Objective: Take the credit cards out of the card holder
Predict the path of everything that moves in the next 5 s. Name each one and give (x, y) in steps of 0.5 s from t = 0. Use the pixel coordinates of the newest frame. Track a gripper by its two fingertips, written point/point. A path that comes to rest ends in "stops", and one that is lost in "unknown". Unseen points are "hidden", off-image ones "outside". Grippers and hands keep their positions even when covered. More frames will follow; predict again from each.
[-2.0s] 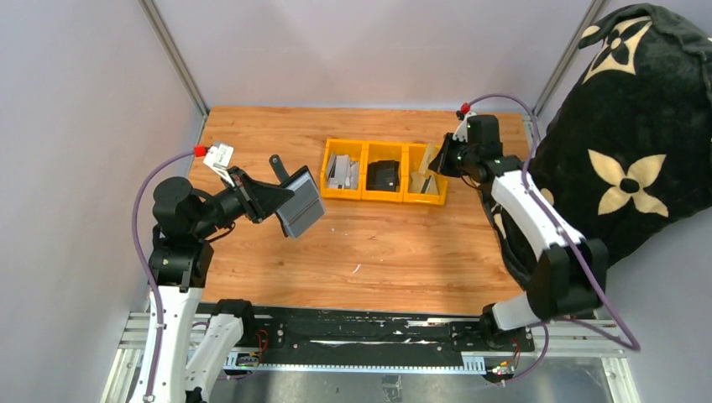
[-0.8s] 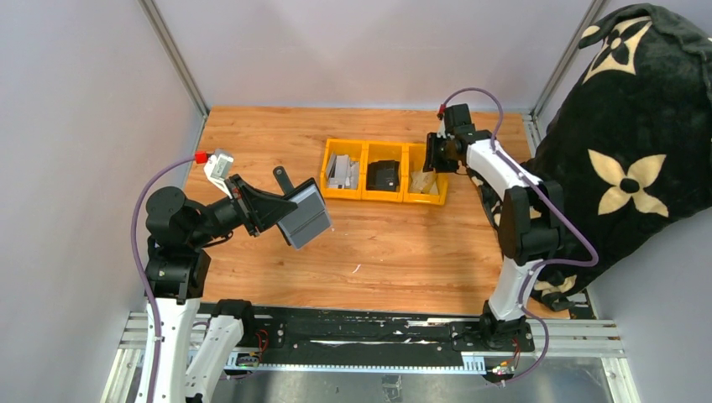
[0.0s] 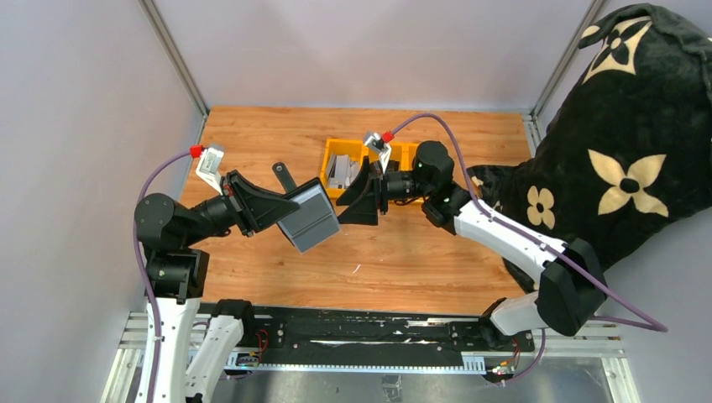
robot's left gripper: (298, 199)/(298, 201) (297, 200)/(298, 201) (297, 201)/(298, 202) (297, 203)/(298, 205) (296, 205)/(301, 217) (300, 223)/(301, 225) (301, 219)/(302, 220) (298, 205)/(302, 213) (301, 210)/(304, 217) (296, 213)/(301, 218) (301, 217)/(302, 218)
robot's right gripper: (337, 220)/(335, 204) (329, 244)/(325, 226) (317, 232)/(311, 208) (306, 226)/(305, 220) (306, 222)/(306, 221) (298, 225)/(298, 219) (313, 237)/(312, 230) (314, 235)/(313, 232) (306, 233)/(306, 231) (307, 230)/(308, 227) (308, 242)/(310, 238)

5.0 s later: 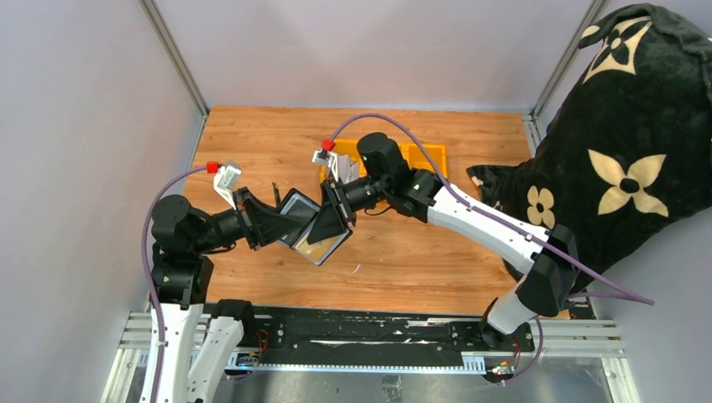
card holder with clear sleeves: (313, 226) (310, 225) (310, 225) (308, 221) (303, 211) (300, 205) (298, 202) (298, 202) (299, 205) stops
robot's left gripper: (301, 217)/(301, 218) (302, 213)/(302, 214) (303, 210)/(304, 213) (303, 211)/(304, 211) (300, 202)/(300, 202) (299, 200)/(299, 200) (298, 195)/(299, 195) (298, 194)/(298, 195) (299, 200)/(300, 201) stops
robot's right gripper: (308, 241)/(310, 237) (316, 242)/(315, 240) (318, 245)/(317, 243) (323, 240)/(322, 232) (340, 206)/(342, 195) (316, 216)/(317, 212) (308, 212)/(309, 211) (303, 210)/(302, 210) (303, 216)/(303, 216) (306, 217)/(306, 217) (312, 220)/(312, 220)

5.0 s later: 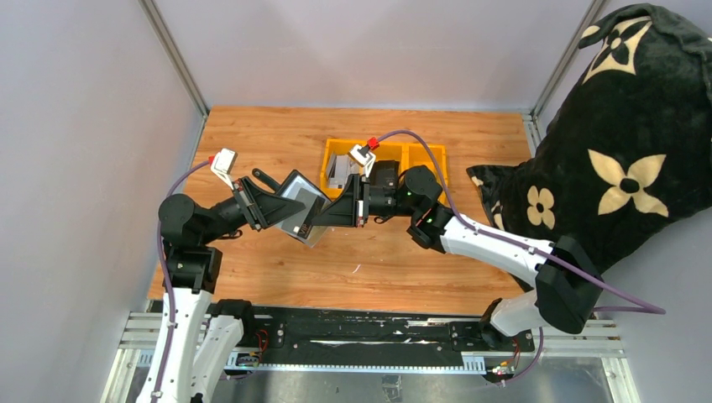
card holder with clear sleeves: (301, 207) (299, 205) (297, 205) (297, 202) (296, 200) (296, 206) (297, 210) (298, 213) (299, 218) stops
black credit card: (307, 212) (305, 211) (304, 211) (326, 209) (364, 182) (383, 164) (383, 171) (383, 176) hidden hidden hidden
robot's left gripper: (303, 201)/(303, 201) (302, 198)/(302, 199) (298, 198)/(299, 198) (299, 197)/(300, 198) (295, 194)/(297, 195) (297, 203)/(299, 204) (296, 205)/(298, 206) (297, 207)/(298, 208) (300, 210)/(301, 211) (303, 220)/(303, 222) (303, 226)/(304, 227)
robot's right gripper: (312, 220)/(312, 220) (309, 216)/(309, 216) (303, 212)/(303, 212) (317, 219)/(317, 219) (367, 183)/(367, 183) (384, 165)/(384, 165) (381, 170)/(381, 170) (381, 160)/(391, 160) (344, 165)/(352, 154) (320, 235)/(312, 215) (308, 232)/(308, 232)

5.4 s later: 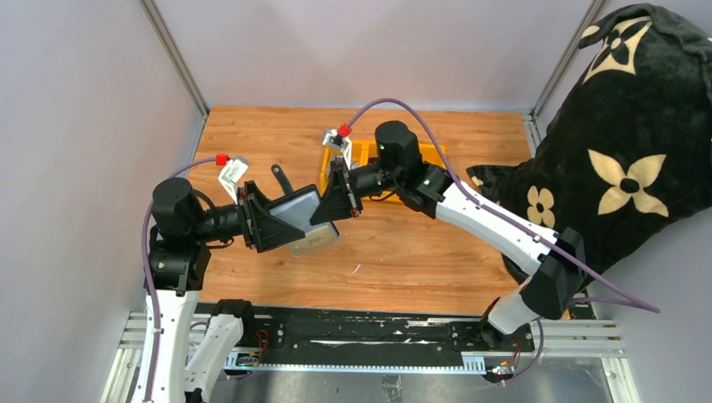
card holder with clear sleeves: (301, 218) (303, 223) (305, 230) (303, 232) (301, 233) (304, 226) (305, 217) (302, 219) (301, 219) (305, 210) (308, 202)
robot's left gripper: (301, 220)/(305, 231) (299, 215)/(300, 217) (301, 226)/(302, 227) (302, 235)/(302, 237) (300, 229)/(303, 243) (302, 230)/(304, 241) (299, 223)/(301, 226) (298, 222)/(300, 224) (296, 223)/(299, 226) (299, 215)/(302, 226) (297, 206)/(299, 216)
robot's right gripper: (310, 220)/(310, 220) (312, 215)/(312, 215) (315, 217)/(312, 201) (314, 235)/(311, 224) (307, 226)/(306, 225) (318, 218)/(318, 217) (322, 215)/(323, 206) (310, 215)/(314, 200) (307, 218)/(307, 217) (319, 208)/(319, 208) (322, 199)/(322, 199)

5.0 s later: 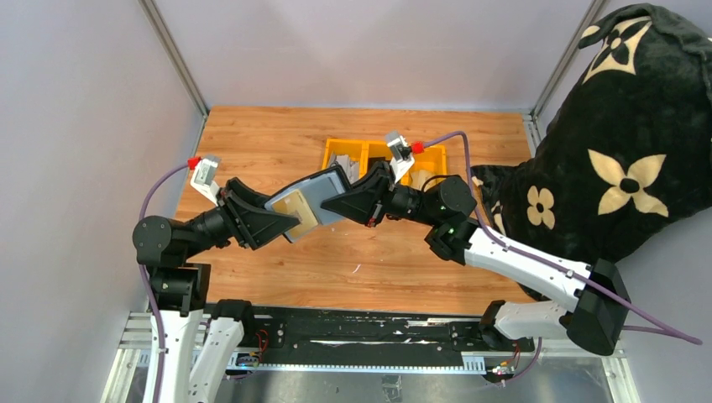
card holder with clear sleeves: (308, 203) (308, 192) (308, 181) (308, 185) (308, 186) (308, 186) (306, 194) (309, 204) (312, 209) (314, 212) (315, 215)
robot's left gripper: (297, 207)/(299, 217) (296, 206)/(298, 213) (295, 202)/(297, 209) (295, 198)/(296, 202) (294, 193)/(295, 196) (295, 193)/(296, 195) (290, 199)/(293, 200) (295, 209)/(298, 211) (299, 211)/(301, 213) stops
robot's right gripper: (322, 200)/(322, 199) (323, 185)/(323, 184) (322, 183)/(322, 183) (322, 186)/(321, 185) (321, 187)/(321, 187) (321, 197)/(320, 189) (357, 178)/(365, 172) (309, 220)/(315, 215) (308, 221)/(309, 218) (307, 226)/(307, 225) (304, 228)/(305, 226)

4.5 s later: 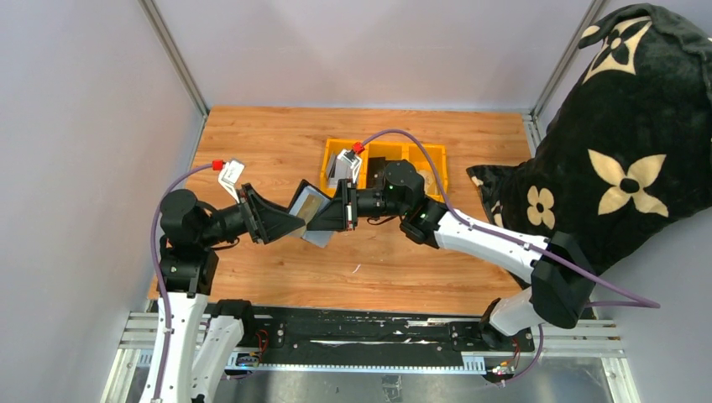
card holder with clear sleeves: (314, 213) (315, 214) (310, 202) (306, 195) (302, 195) (303, 197) (304, 198) (303, 196) (305, 199) stops
robot's left gripper: (301, 214)/(305, 220) (302, 210)/(305, 214) (298, 204)/(300, 207) (294, 199)/(297, 201) (296, 198)/(298, 200) (299, 202)/(300, 204) (301, 204)/(302, 206) (297, 199)/(298, 202) (299, 203)/(300, 206) stops
robot's right gripper: (307, 226)/(307, 225) (304, 228)/(305, 226) (311, 211)/(312, 209) (306, 205)/(306, 205) (299, 206)/(299, 206) (305, 211)/(305, 211) (310, 213)/(310, 213) (303, 205)/(303, 205) (306, 209)/(306, 209) (314, 217)/(314, 217) (334, 208)/(334, 201)

